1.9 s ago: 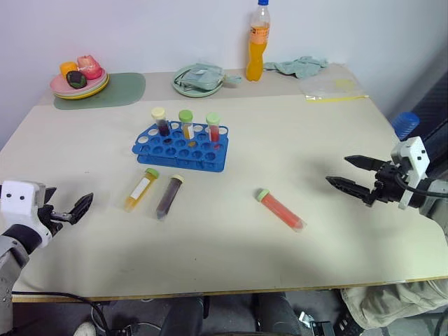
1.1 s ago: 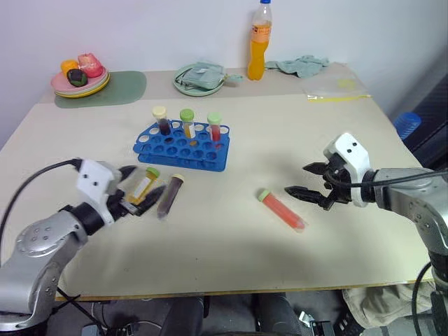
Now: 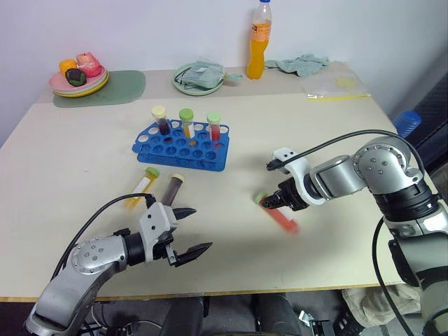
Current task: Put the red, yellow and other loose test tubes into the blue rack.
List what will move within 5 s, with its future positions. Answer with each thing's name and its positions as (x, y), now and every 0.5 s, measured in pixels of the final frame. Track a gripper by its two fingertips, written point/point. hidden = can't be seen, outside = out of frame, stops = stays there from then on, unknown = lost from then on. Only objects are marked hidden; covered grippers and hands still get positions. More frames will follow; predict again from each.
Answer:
red test tube with green cap: (277, 213) (241, 172) (202, 128) (201, 136) (202, 136) (202, 136) (203, 145) (203, 148) stops
yellow test tube with green cap: (141, 190) (141, 190) (141, 190) (138, 190) (134, 191) (134, 191) (134, 191) (134, 191) (130, 192) (121, 194) (111, 197)
dark purple test tube with cream cap: (169, 197) (169, 197) (169, 197) (166, 197) (163, 197) stops
left gripper: (197, 210)/(213, 243) (185, 195)/(204, 222) (148, 176)/(173, 189) (152, 181)/(176, 194) (153, 179)/(178, 192) (154, 178)/(178, 191) (154, 177)/(178, 190) (134, 157)/(161, 172) (114, 154)/(139, 168) (112, 171)/(128, 182) (109, 188)/(118, 197)
right gripper: (262, 204)/(274, 195) (230, 162)/(242, 155) (195, 116)/(208, 111) (193, 125)/(206, 121) (195, 125)/(208, 121) (195, 126)/(207, 122) (190, 125)/(211, 115) (213, 136)/(235, 120) (229, 162)/(245, 139) (223, 181)/(236, 155) (217, 200)/(228, 171)

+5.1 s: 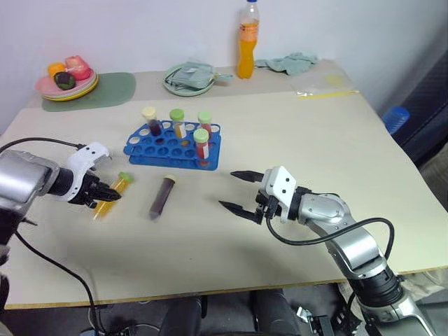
yellow test tube with green cap: (113, 196) (161, 127) (171, 128) (181, 133) (182, 135) (183, 136) (182, 145) stops
dark purple test tube with cream cap: (162, 197) (169, 196) (169, 196) (169, 196) (169, 196) (169, 196) (169, 196) (169, 196) (169, 196) (166, 194) (142, 165)
left gripper: (111, 188)/(122, 197) (152, 123)/(169, 127) (162, 121)/(178, 123) (173, 129)/(188, 130) (173, 130)/(188, 132) (174, 132)/(189, 133) (164, 133)/(194, 136) (148, 153)/(176, 159) (160, 175)/(175, 186) (164, 181)/(174, 187) (137, 154)/(150, 156)
right gripper: (218, 201)/(230, 173) (214, 190)/(228, 166) (218, 186)/(234, 165) (218, 185)/(235, 164) (217, 185)/(234, 164) (216, 185)/(232, 164) (216, 185)/(232, 164) (221, 184)/(236, 160) (208, 195)/(221, 168) stops

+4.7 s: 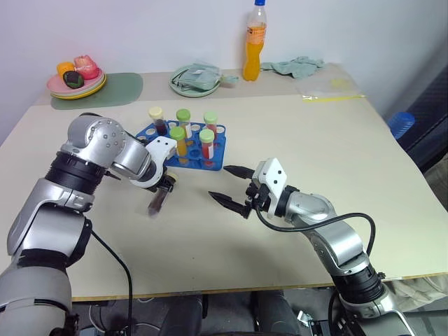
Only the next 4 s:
dark purple test tube with cream cap: (162, 195) (128, 145) (132, 127) (150, 129) (153, 128) (154, 129) (154, 131) (156, 137) (154, 141)
left gripper: (163, 182)/(173, 188) (120, 135)/(135, 136) (121, 118)/(137, 117) (142, 119)/(156, 119) (145, 119)/(159, 118) (146, 120)/(160, 119) (146, 122)/(160, 121) (146, 129)/(163, 128) (119, 142)/(148, 144)
right gripper: (208, 191)/(223, 167) (207, 192)/(222, 168) (208, 191)/(223, 168) (209, 190)/(224, 167) (208, 190)/(224, 167) (208, 189)/(224, 167) (209, 188)/(224, 167) (209, 189)/(225, 167) (238, 185)/(253, 162)

